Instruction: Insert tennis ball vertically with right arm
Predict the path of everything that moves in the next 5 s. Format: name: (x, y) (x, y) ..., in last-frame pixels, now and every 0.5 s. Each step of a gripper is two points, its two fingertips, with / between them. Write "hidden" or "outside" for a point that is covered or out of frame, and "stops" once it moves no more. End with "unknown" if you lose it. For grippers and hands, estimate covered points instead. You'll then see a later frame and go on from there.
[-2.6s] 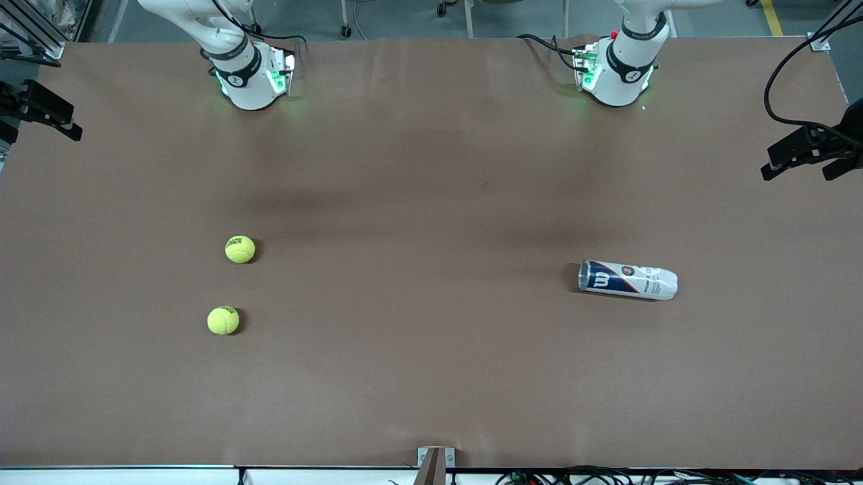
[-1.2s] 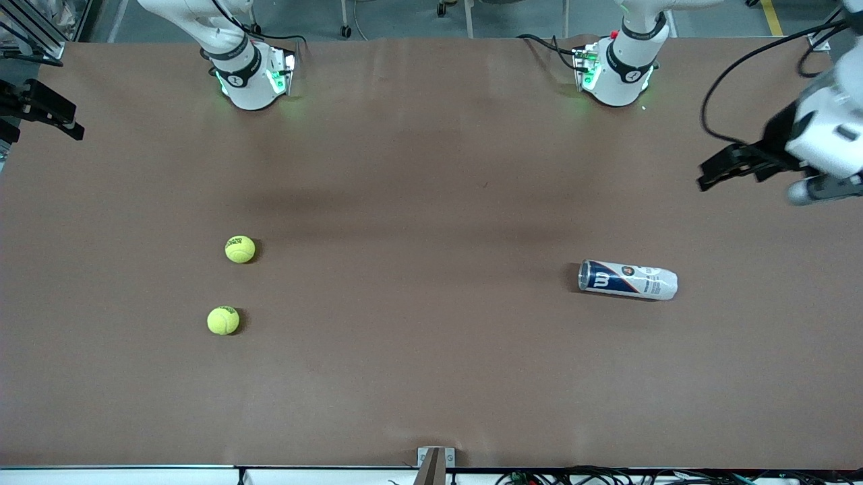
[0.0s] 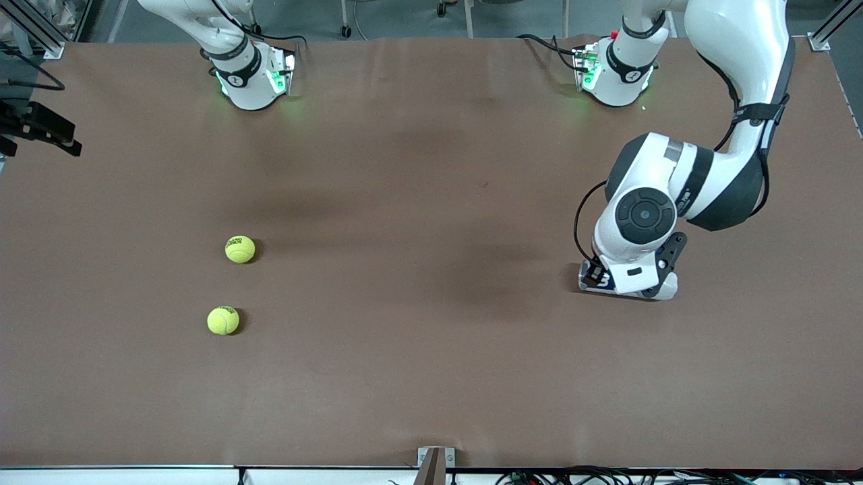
blue and white tennis ball can: (628, 280) (628, 280) (628, 280) (628, 280) (628, 280) (628, 280) (628, 280) (628, 280) (628, 280) (620, 282) (608, 285)
robot's left gripper: (593, 272)/(613, 236) (622, 286)/(629, 247) (640, 291)/(637, 254) (648, 290)/(645, 254) (644, 291)/(644, 256) (644, 293)/(645, 259) (644, 295)/(647, 261) (645, 297)/(647, 263) (646, 297)/(648, 268) (648, 297)/(649, 275) (643, 302)/(642, 280)
robot's right gripper: (18, 152)/(79, 152) (31, 188)/(88, 188) (49, 214)/(102, 215) (111, 224)/(154, 229) (159, 234)/(196, 241) (192, 242)/(228, 248) (209, 244)/(242, 250) (218, 247)/(250, 253) (223, 245)/(251, 250) stops

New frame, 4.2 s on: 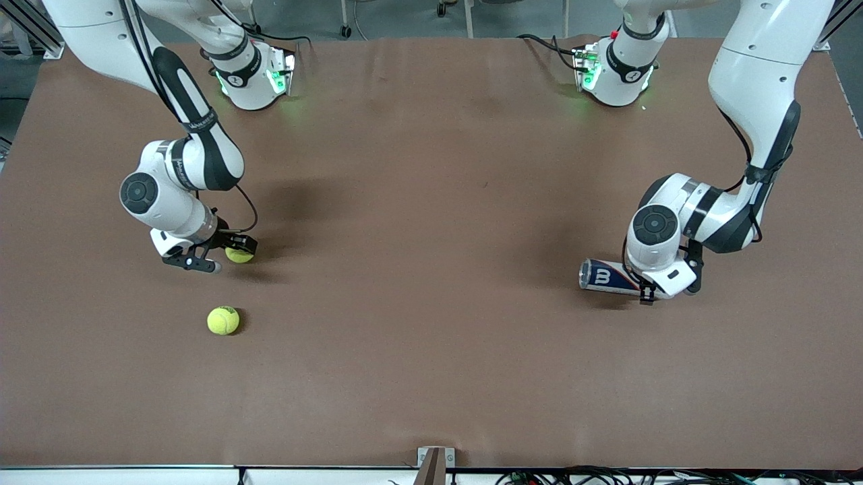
yellow tennis ball: (240, 249) (241, 249) (241, 248) (235, 248) (226, 248) (273, 247) (324, 250) (371, 259) (407, 267) (434, 266) (454, 265)
blue and white tennis ball can: (628, 280) (616, 283) (604, 286) (581, 287) (556, 287) (542, 286) (526, 289) (504, 291) (484, 287) (471, 282) (461, 278)
robot's left gripper: (646, 296)/(648, 271) (648, 300)/(649, 278) (628, 303)/(628, 280) (588, 300)/(589, 277) (571, 306)/(570, 282) (559, 305)/(559, 282) (538, 306)/(537, 286) (515, 307)/(512, 286) (490, 307)/(487, 286) (472, 300)/(467, 279) (459, 296)/(454, 275)
robot's right gripper: (224, 245)/(251, 250) (227, 246)/(249, 250) (227, 245)/(249, 249) (220, 244)/(242, 250) (209, 243)/(232, 252) (266, 238)/(287, 254) (312, 236)/(329, 257) (362, 250)/(376, 275) (401, 255)/(412, 281) (427, 253)/(438, 278) (443, 253)/(455, 277)

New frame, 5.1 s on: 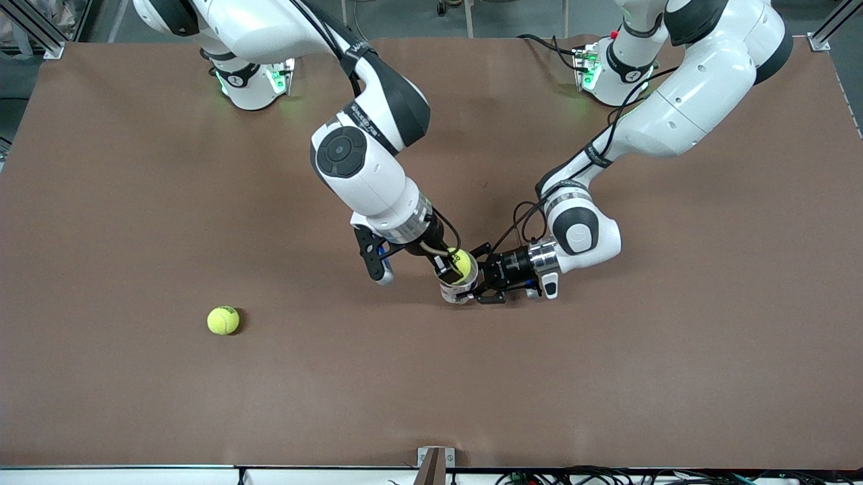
blue and white tennis ball can: (458, 278) (456, 277) (456, 276) (454, 277) (448, 278) (440, 279) (432, 278) stops
robot's right gripper: (445, 253)/(457, 277) (442, 252)/(458, 282) (432, 255)/(450, 289) (356, 277)/(382, 310) (279, 295)/(309, 323) (224, 295)/(258, 319) (204, 298)/(238, 319) (195, 312)/(227, 330) (215, 310)/(246, 321) (206, 306)/(238, 314) (192, 312)/(226, 318)

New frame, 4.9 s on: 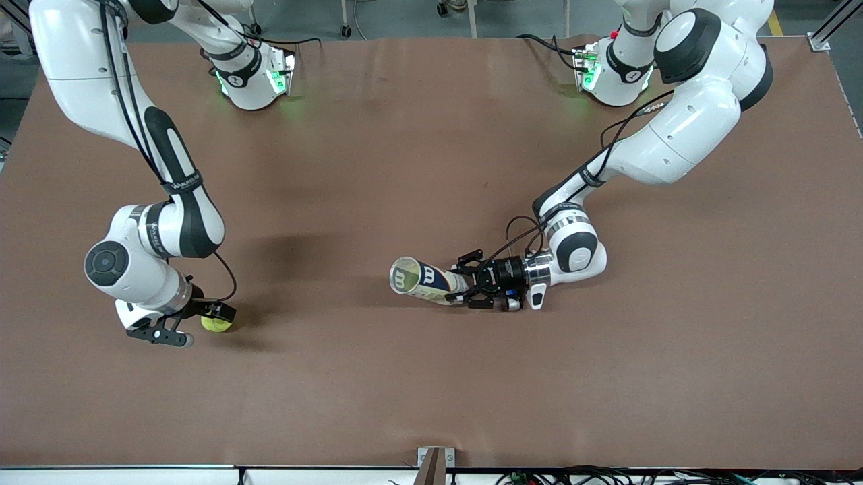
yellow tennis ball: (217, 318) (218, 317) (229, 311) (261, 295) (293, 279) (327, 271) (361, 270) (394, 268) (407, 269) (424, 267) (441, 265)
robot's right gripper: (193, 311)/(228, 318) (192, 314)/(226, 321) (198, 314)/(228, 320) (208, 315)/(230, 320) (266, 284)/(289, 296) (329, 253)/(350, 270) (371, 252)/(390, 270) (384, 262)/(402, 280) (397, 263)/(415, 281) (413, 259)/(430, 278) (431, 258)/(448, 276)

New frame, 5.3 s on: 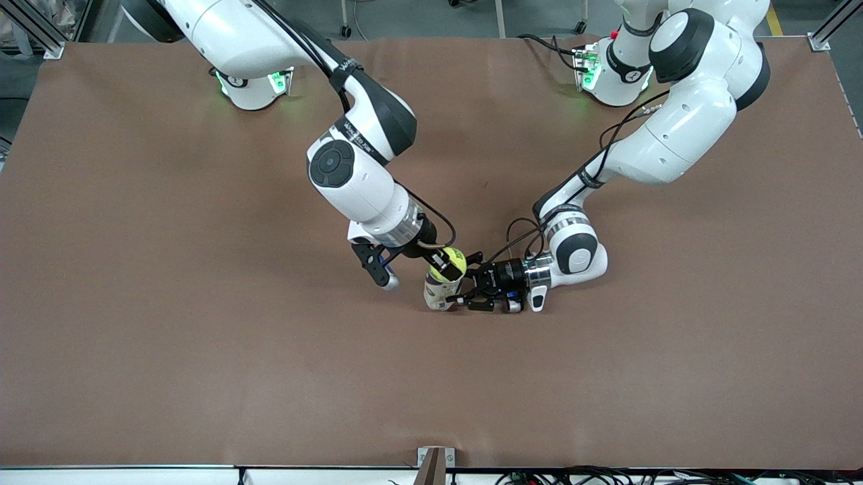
yellow tennis ball: (449, 264) (447, 265) (445, 266) (444, 267) (442, 270) (439, 274) (438, 275) (439, 276) (438, 281) stops
robot's right gripper: (440, 257)/(457, 276) (439, 257)/(460, 281) (434, 257)/(458, 285) (427, 253)/(453, 283) (404, 260)/(430, 290) (295, 290)/(326, 314) (163, 292)/(204, 303) (57, 271)/(106, 272) (33, 267)/(84, 266) (33, 268)/(85, 267) (26, 250)/(81, 248)

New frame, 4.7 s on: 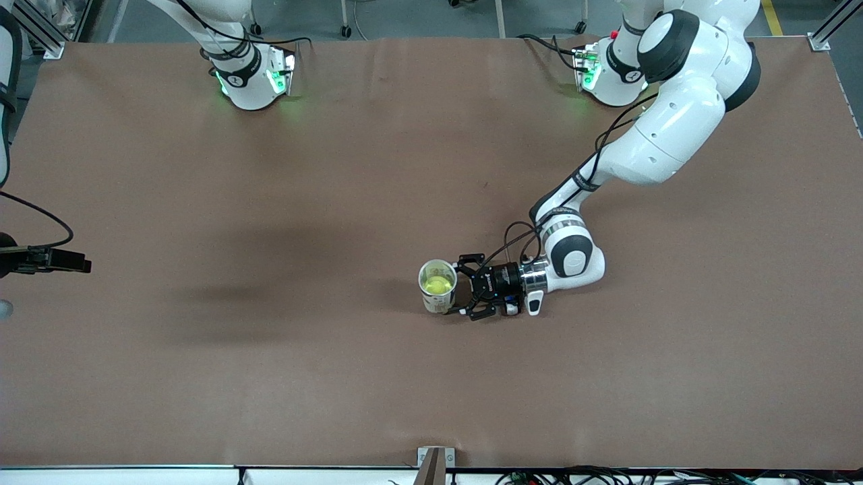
robot's left gripper: (448, 310)/(442, 275) (464, 324)/(456, 288) (466, 327)/(457, 290) (483, 318)/(478, 281) (541, 303)/(546, 271) (623, 281)/(649, 261) (695, 255)/(735, 247) (744, 230)/(791, 221) (759, 227)/(809, 218) (755, 219)/(808, 212) (761, 218)/(814, 211)
robot's right gripper: (35, 268)/(87, 267) (27, 229)/(82, 227) (30, 196)/(88, 196) (29, 184)/(86, 185) (46, 172)/(100, 172) (33, 150)/(91, 149) stops

